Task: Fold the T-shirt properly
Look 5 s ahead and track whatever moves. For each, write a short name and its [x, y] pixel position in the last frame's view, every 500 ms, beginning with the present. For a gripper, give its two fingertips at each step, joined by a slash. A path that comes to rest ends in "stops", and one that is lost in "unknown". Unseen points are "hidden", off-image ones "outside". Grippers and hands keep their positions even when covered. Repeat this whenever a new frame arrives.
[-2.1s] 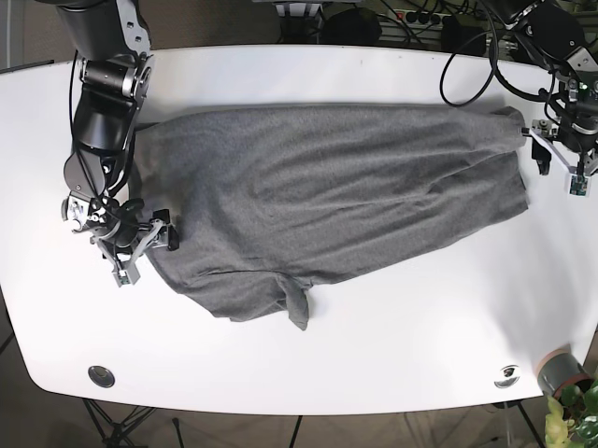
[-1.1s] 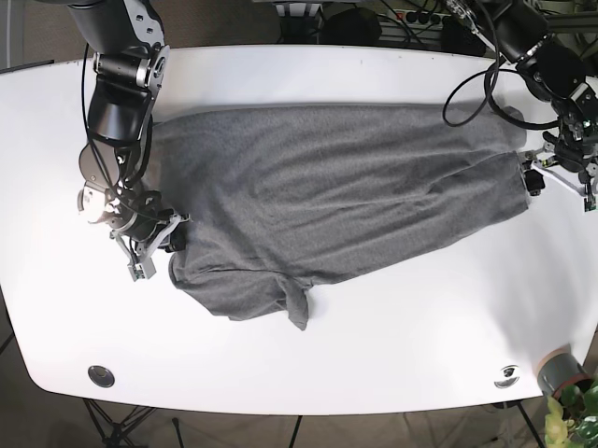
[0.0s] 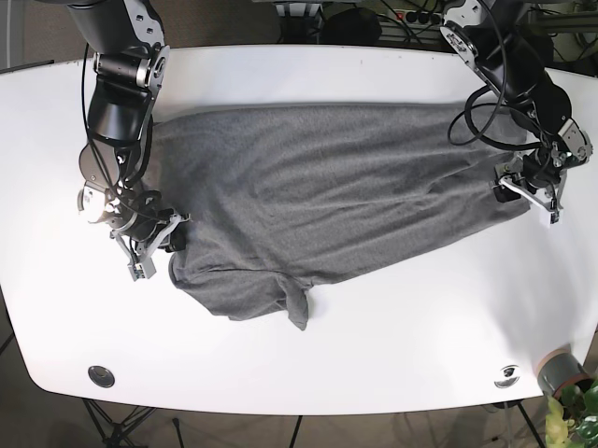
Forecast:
grey T-shirt: [308, 194] [311, 189] [317, 194] [331, 259] [349, 361] [341, 393] [324, 333] [336, 266] [338, 233] [341, 201] [342, 181]
robot's left gripper: [525, 196]/[501, 201] [528, 214]/[527, 214] [541, 241]/[540, 241] [553, 311]/[552, 311] [572, 430]/[570, 431] outside [588, 419]/[587, 419] [568, 289]/[567, 289] [554, 194]/[553, 194] [544, 158]/[544, 158] [543, 158]/[542, 157]
robot's right gripper: [180, 241]/[177, 242] [178, 240]/[175, 241] [161, 260]/[157, 261] [134, 330]/[130, 331] [122, 444]/[117, 446] outside [118, 352]/[113, 353] [139, 239]/[134, 240] [147, 176]/[143, 177] [162, 139]/[148, 141] [165, 146]/[143, 149]

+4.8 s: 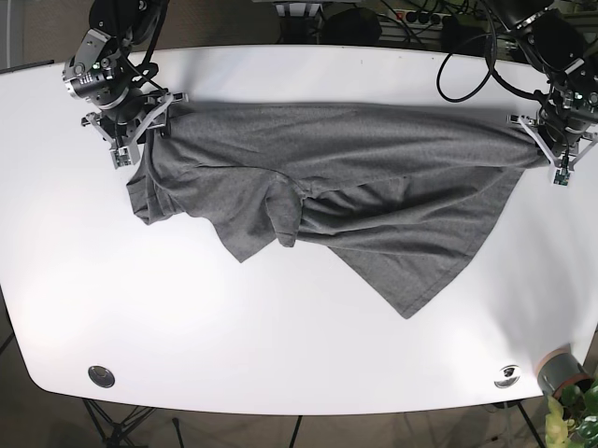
grey T-shirt: [342, 181] [342, 181] [342, 181] [342, 181] [342, 181] [341, 181] [340, 180] [336, 192] [318, 214] [323, 207] [324, 205]
robot's left gripper: [544, 156]/[543, 156] [543, 159]/[542, 159] [543, 159]/[542, 159] [543, 159]/[542, 159] [543, 160]/[542, 159] [539, 161]/[538, 161] [538, 161]/[537, 161] [541, 170]/[540, 170] [528, 223]/[527, 223] [539, 230]/[538, 230] [537, 223]/[536, 222]
robot's right gripper: [165, 137]/[144, 140] [181, 178]/[159, 184] [212, 231]/[190, 239] [232, 238]/[199, 246] [254, 238]/[220, 246] [266, 229]/[233, 237] [255, 229]/[244, 231] [226, 248]/[223, 249] [199, 258]/[196, 259] [224, 233]/[188, 245] [220, 253]/[181, 253]

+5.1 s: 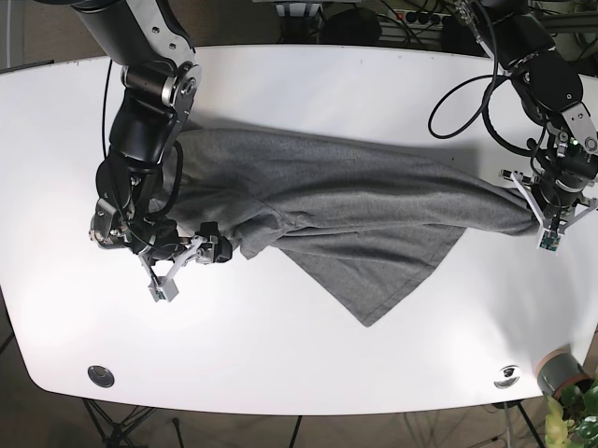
grey T-shirt: [324, 204] [324, 204] [324, 204] [323, 206] [316, 240] [306, 297] [308, 317] [313, 329] [318, 341] [323, 291] [339, 234]
robot's left gripper: [537, 223]/[536, 222] [537, 222]/[536, 222] [536, 222]/[535, 222] [536, 223]/[535, 223] [526, 277]/[525, 277] [532, 361]/[531, 361] outside outside [533, 351]/[532, 350] [529, 237]/[528, 236] [535, 163]/[534, 162]
robot's right gripper: [225, 255]/[187, 256] [225, 264]/[193, 258] [225, 259]/[202, 254] [215, 257]/[213, 256] [190, 308]/[188, 308] [170, 416]/[167, 416] outside outside [112, 385]/[109, 386] [132, 260]/[129, 260] [145, 171]/[142, 171]

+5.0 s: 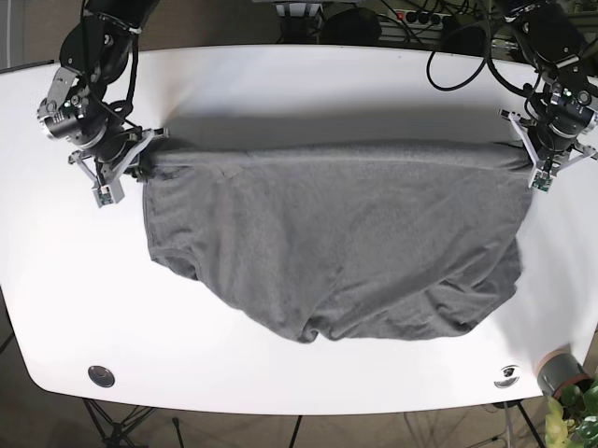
grey T-shirt: [339, 234] [339, 215] [339, 211] [339, 208] [338, 206] [338, 205] [338, 205] [338, 205] [338, 203] [346, 240] [353, 278]
robot's left gripper: [535, 163]/[534, 162] [523, 140]/[522, 140] [519, 151]/[518, 150] [525, 142]/[524, 141] [525, 142]/[524, 141] [524, 141]/[523, 141] [524, 142]/[523, 141] [526, 151]/[525, 150] [523, 164]/[522, 163] [515, 261]/[514, 261] [527, 341]/[525, 341]
robot's right gripper: [145, 171]/[142, 171] [147, 136]/[144, 136] [152, 134]/[150, 134] [164, 125]/[154, 126] [150, 148]/[116, 141] [168, 144]/[142, 137] [190, 164]/[164, 157] [172, 159]/[170, 159] [157, 149]/[155, 149] [145, 228]/[143, 228] [137, 315]/[134, 316]

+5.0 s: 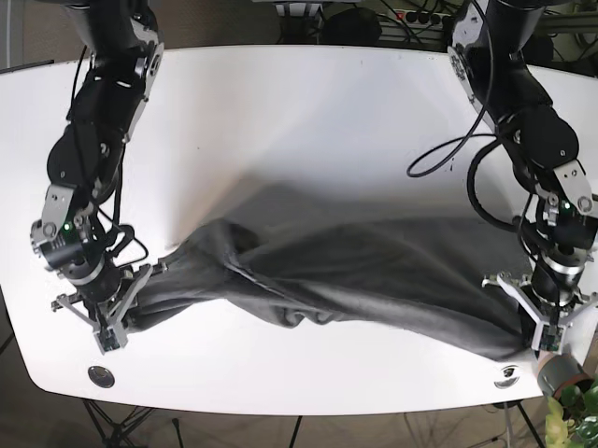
grey T-shirt: [353, 278] [346, 357] [341, 401] [341, 394] [341, 329] [299, 264] [299, 223] [303, 212] [324, 244] [343, 278] [346, 333]
robot's left gripper: [527, 341]/[525, 341] [565, 428]/[564, 428] outside outside [555, 371]/[554, 370] [535, 246]/[534, 245] [523, 155]/[522, 155] [536, 191]/[535, 190] [547, 276]/[546, 276] [561, 327]/[560, 327] [569, 402]/[568, 401]
robot's right gripper: [137, 315]/[134, 316] [98, 405]/[95, 405] outside outside [88, 345]/[85, 346] [103, 228]/[100, 228] [103, 151]/[100, 151] [106, 158]/[103, 158] [105, 233]/[103, 234] [113, 313]/[110, 314] [112, 393]/[109, 394]

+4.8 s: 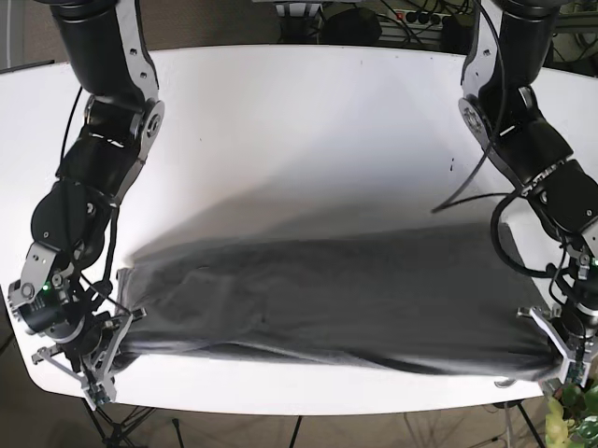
grey T-shirt: [346, 302] [346, 378] [325, 351] [312, 315] [310, 267] [307, 219] [315, 201] stops
robot's left gripper: [556, 360]/[555, 360] outside outside [570, 324]/[569, 323] [539, 207]/[538, 206] [543, 149]/[542, 148] [548, 129]/[533, 122] [546, 147]/[520, 137] [559, 159]/[532, 153] [576, 174]/[549, 170] [576, 174]/[549, 170]
robot's right gripper: [115, 355]/[112, 356] outside [70, 440]/[66, 441] [91, 292]/[88, 293] [94, 202]/[91, 202] [107, 143]/[104, 143] [126, 113]/[92, 117] [112, 163]/[77, 166] [131, 226]/[96, 232] [150, 264]/[120, 265] [161, 257]/[134, 256]

